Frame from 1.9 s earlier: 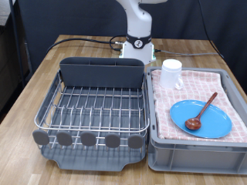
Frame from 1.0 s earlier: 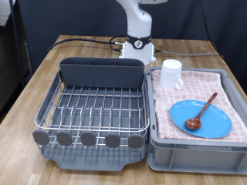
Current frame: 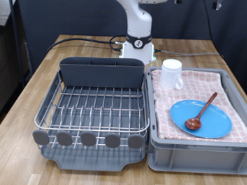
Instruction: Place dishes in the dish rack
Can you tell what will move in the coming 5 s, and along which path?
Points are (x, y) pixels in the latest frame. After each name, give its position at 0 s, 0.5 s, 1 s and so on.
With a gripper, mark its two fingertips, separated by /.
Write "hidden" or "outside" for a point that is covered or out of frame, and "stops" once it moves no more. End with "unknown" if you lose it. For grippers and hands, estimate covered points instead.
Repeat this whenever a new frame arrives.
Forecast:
gripper: (180, 4)/(211, 10) (195, 18)/(226, 24) (193, 48)/(223, 53) (195, 55)/(224, 61) (203, 69)/(232, 76) (206, 80)/(235, 89) (203, 91)/(231, 99) (193, 101)/(220, 110) (191, 106)/(216, 115) (192, 108)/(217, 117) (199, 110)/(211, 114)

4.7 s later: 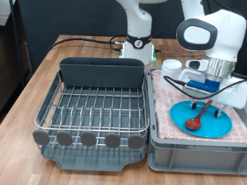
brown wooden spoon: (201, 112) (204, 109) (206, 107) (202, 92) (197, 77) (181, 67) (163, 58) (152, 51) (143, 49) (132, 50) (126, 51)
gripper: (193, 108)/(216, 116) (202, 111)/(207, 113) (209, 105)/(211, 105) (210, 85)/(213, 86) (203, 71)/(205, 72) (180, 66)/(181, 67) (163, 59)/(163, 60) (150, 49)/(150, 50) (144, 50)/(144, 51) (132, 51)/(132, 52) (126, 52)/(125, 53)

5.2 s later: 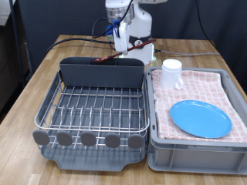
brown wooden spoon: (125, 51) (121, 52) (117, 53) (114, 58) (112, 65) stops
gripper: (126, 53)/(126, 54) (126, 53)/(125, 54) (120, 53)/(119, 54) (117, 58)/(117, 59) (114, 58)/(113, 63) (115, 46)/(113, 57) (123, 32)/(121, 41) (138, 23)/(142, 32) (155, 23)/(167, 31) (164, 26)/(180, 35) (173, 30)/(195, 37)

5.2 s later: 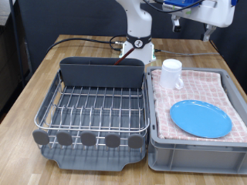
blue plate: (201, 119) (201, 119) (201, 119) (201, 119) (201, 119) (201, 119) (201, 119) (201, 119) (202, 119) (206, 121) (213, 121)
gripper: (178, 33)/(201, 41) (183, 41)/(206, 51) (181, 65)/(205, 73) (176, 82)/(199, 88) (170, 91)/(192, 96) (168, 96)/(190, 101) (169, 100)/(191, 104) (171, 104)/(194, 108) (175, 109)/(198, 114) (176, 111)/(200, 116) (184, 113)/(194, 115)

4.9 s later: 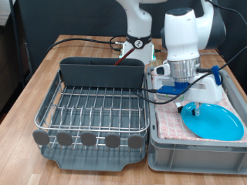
blue plate: (212, 121) (216, 121) (218, 119) (215, 111) (205, 100) (190, 88) (176, 75) (157, 74) (125, 71) (108, 66) (103, 67)
gripper: (181, 112)/(196, 115) (188, 113)/(190, 114) (189, 108)/(191, 109) (191, 92)/(192, 92) (185, 81)/(186, 81) (173, 63)/(174, 64) (165, 50)/(166, 51) (143, 48)/(143, 49) (107, 48)/(108, 49) (92, 46)/(93, 46) (89, 47)/(89, 47)

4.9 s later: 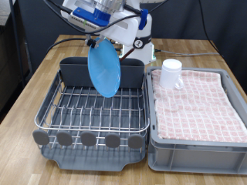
blue plate: (104, 67) (98, 67) (91, 67) (83, 66) (75, 70) (73, 76) (72, 83) (73, 85) (74, 88) (76, 90) (80, 93)
gripper: (90, 46)/(90, 47) (82, 47)/(83, 47) (79, 46)/(79, 47) (70, 45)/(71, 45) (62, 50)/(63, 51) (62, 57)/(63, 57) (60, 65)/(61, 65) (60, 70)/(61, 70) (61, 71)/(62, 71) (65, 73)/(66, 74) (67, 75)/(68, 76)

